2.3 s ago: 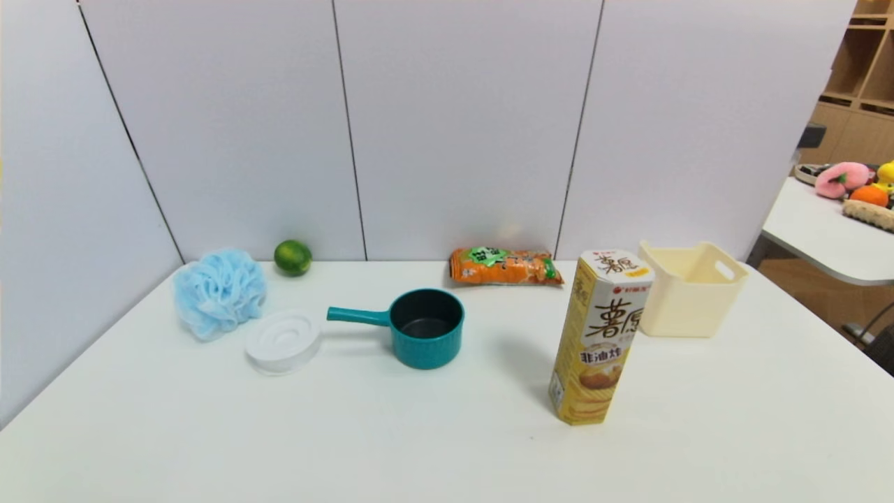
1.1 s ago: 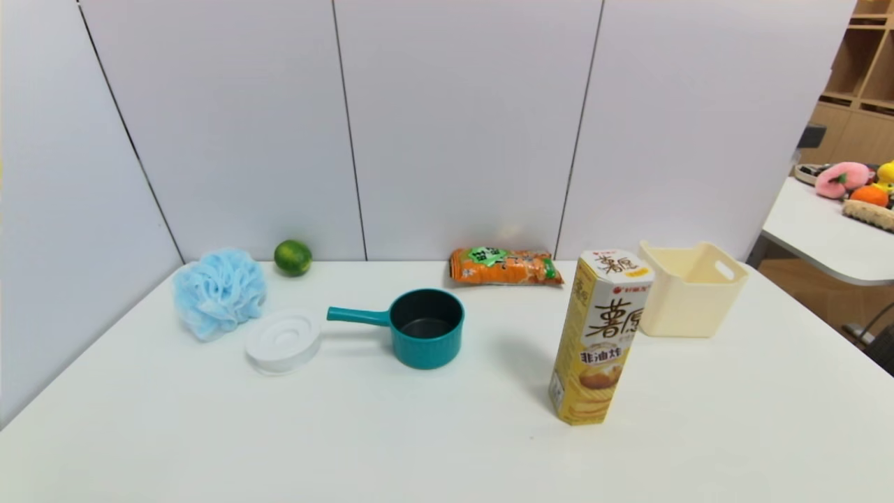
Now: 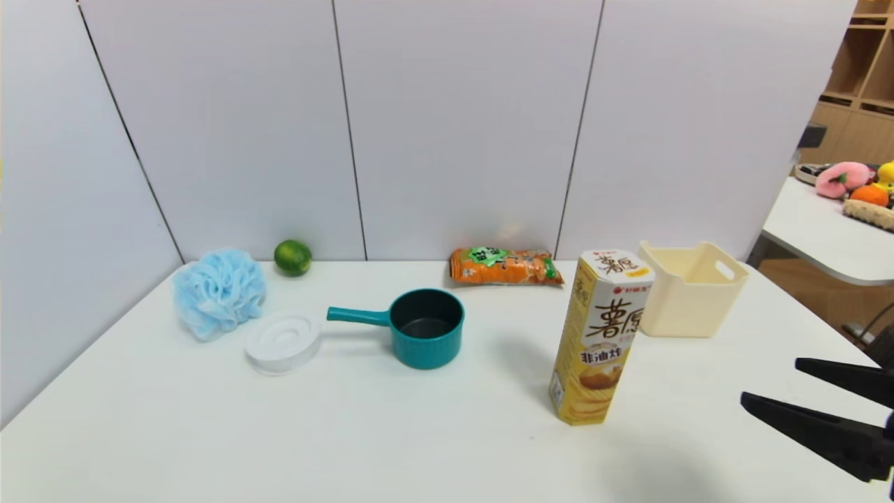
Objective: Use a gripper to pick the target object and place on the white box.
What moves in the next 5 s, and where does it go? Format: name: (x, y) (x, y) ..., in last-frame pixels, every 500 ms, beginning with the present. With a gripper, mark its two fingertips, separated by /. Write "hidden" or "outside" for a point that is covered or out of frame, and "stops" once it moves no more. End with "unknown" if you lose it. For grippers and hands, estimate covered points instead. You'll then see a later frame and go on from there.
yellow potato chip box: (599, 338) (599, 338) (599, 338) (599, 338) (597, 336) (596, 333) (599, 328) (604, 321) (629, 283) (681, 199) (711, 164)
black robot gripper: (742, 398)/(796, 363) (668, 365)/(719, 333) (613, 343)/(660, 312) (580, 333)/(629, 303) (555, 320)/(608, 293) (547, 307)/(603, 286) (553, 297)/(607, 281) (563, 290)/(611, 277) (590, 251)/(635, 244) (645, 165)/(690, 165) (680, 131)/(722, 133)

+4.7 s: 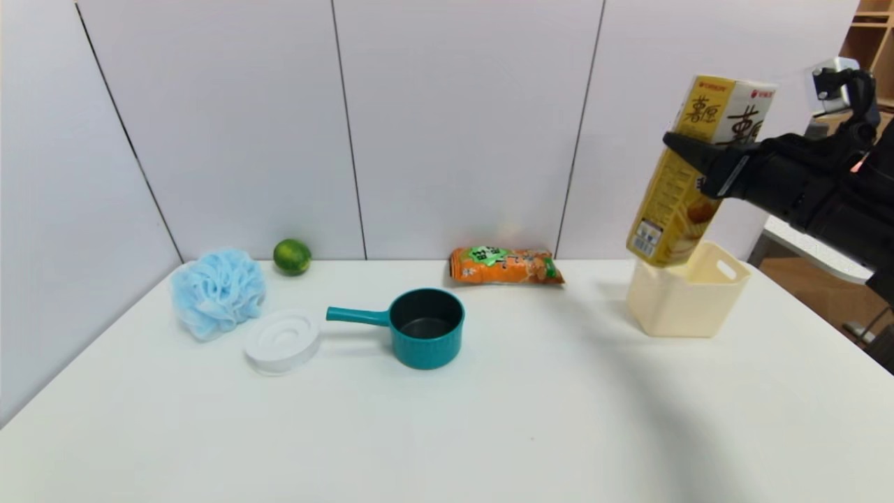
yellow potato chip box: (698, 170) (716, 163) (708, 180) (709, 186) (709, 192) (707, 202) (702, 217) (696, 226) (693, 231) (693, 246) (693, 249)
cream white plastic box: (686, 291) (686, 291) (686, 291) (680, 284) (674, 278) stops
black robot gripper: (664, 137)/(708, 138) (687, 130)/(727, 133) (682, 151)/(721, 152) (682, 158)/(721, 159) (683, 165)/(722, 165) (682, 175)/(721, 175) (677, 189)/(716, 187) (672, 197)/(712, 194) (671, 197)/(715, 193) (673, 183)/(723, 181) (717, 158)/(769, 159)

